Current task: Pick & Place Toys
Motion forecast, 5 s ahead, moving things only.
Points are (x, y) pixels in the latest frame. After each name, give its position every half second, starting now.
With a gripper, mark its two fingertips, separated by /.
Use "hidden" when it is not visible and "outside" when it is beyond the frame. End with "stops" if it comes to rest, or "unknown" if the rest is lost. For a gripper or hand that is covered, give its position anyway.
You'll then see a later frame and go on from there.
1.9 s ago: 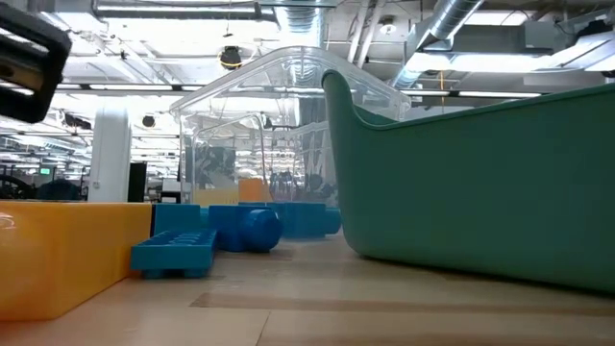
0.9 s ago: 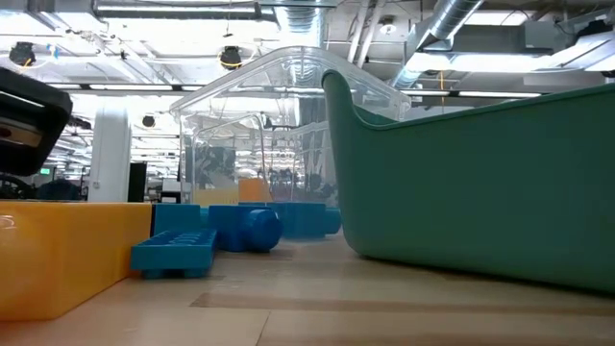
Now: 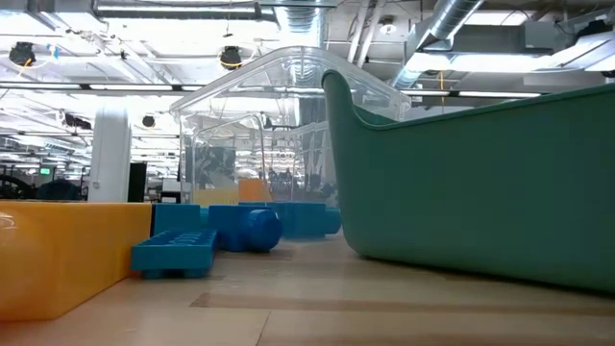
small yellow block: hidden hidden hidden (339, 3) (284, 70) (265, 106) (257, 120) (265, 151) hidden hidden hidden
orange block: (255, 195) (255, 195) (255, 195) (255, 195) (255, 195) (255, 195) (255, 195) (255, 195) (240, 193) stops
robot's left gripper: outside outside outside (341, 2)/outside (287, 71)/(293, 65) (259, 120)/(268, 116) (258, 123)/(267, 120) (266, 116)/(281, 112) (265, 115)/(284, 110) (263, 59)/(276, 49) outside

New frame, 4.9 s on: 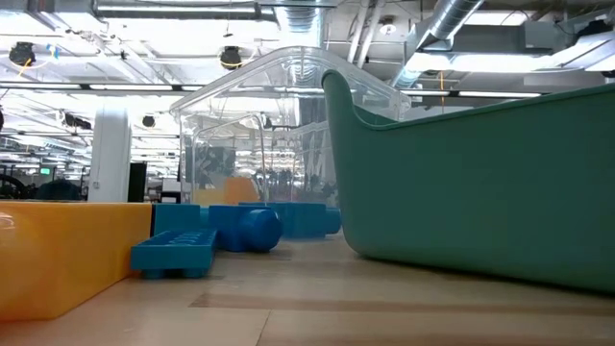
lime green flat block: hidden hidden hidden hidden hidden hidden hidden (97, 191) (113, 121) (137, 8) hidden
robot's left gripper: outside (163, 11)/outside (11, 138)/(10, 107) (54, 155)/(70, 137) (61, 202)/(81, 189) (65, 227)/(87, 215) (71, 223)/(74, 221) (85, 197)/(85, 197) (104, 142)/(104, 142) outside outside

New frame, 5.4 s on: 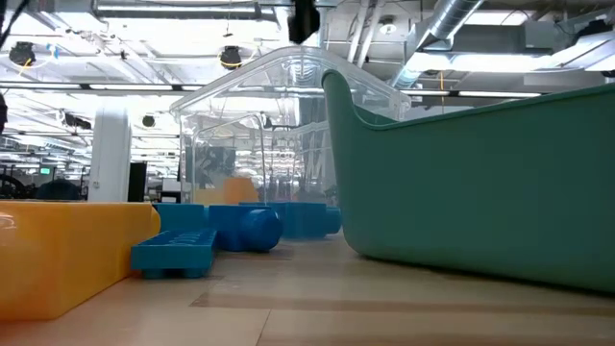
lime green flat block: hidden (307, 119) (265, 161) (259, 176) (253, 192) hidden hidden hidden hidden hidden hidden
orange block: (240, 193) (240, 193) (240, 193) (238, 193) (236, 192) (227, 192) (218, 191) stops
robot's left gripper: outside (294, 117)/(294, 117) (257, 154)/(257, 154) (257, 156)/(257, 156) (257, 154)/(259, 154) (261, 143)/(274, 141) (260, 27)/(266, 11) outside (99, 36)/outside (124, 178)/(80, 162) (120, 216)/(78, 216)

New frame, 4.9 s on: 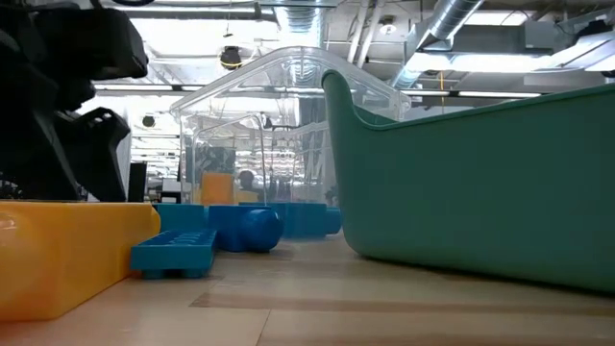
yellow block with round stud: (128, 222) (128, 222) (129, 222) hidden hidden hidden (310, 84) hidden hidden hidden hidden
robot's left gripper: (122, 208)/(79, 205) (122, 222)/(85, 225) (119, 222)/(100, 224) (37, 180)/outside outside outside (340, 28)/(346, 13) (261, 150)/(269, 146) (261, 160)/(270, 157) (266, 145)/(281, 138) (268, 51)/(275, 34)

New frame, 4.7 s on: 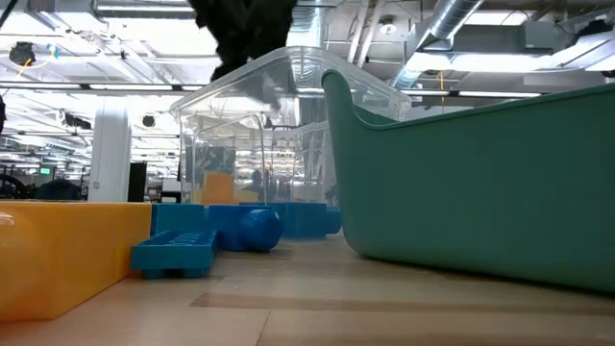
robot's left gripper: (280, 110)/(295, 97) (233, 12)/outside (87, 27)/outside (160, 157)/(167, 144) (172, 191)/(182, 190) (135, 208)/(132, 206) (82, 171)/(59, 157) (165, 28)/outside (134, 80)/(2, 31) (128, 184)/(3, 180) (113, 226)/outside

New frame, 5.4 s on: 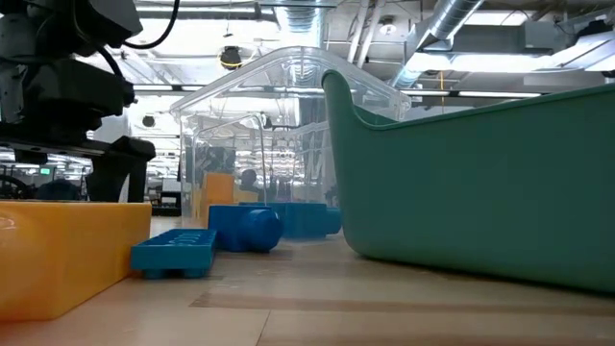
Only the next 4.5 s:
long blue block: hidden hidden hidden hidden hidden (309, 76) (302, 100) (295, 124) (294, 138) (296, 138)
robot's left gripper: (104, 233)/outside (15, 235)/outside outside outside (352, 27)/(361, 6) (300, 97)/(294, 83) (299, 111)/(291, 98) (300, 140)/(293, 132) (297, 159)/(293, 153) (300, 155)/(296, 149)

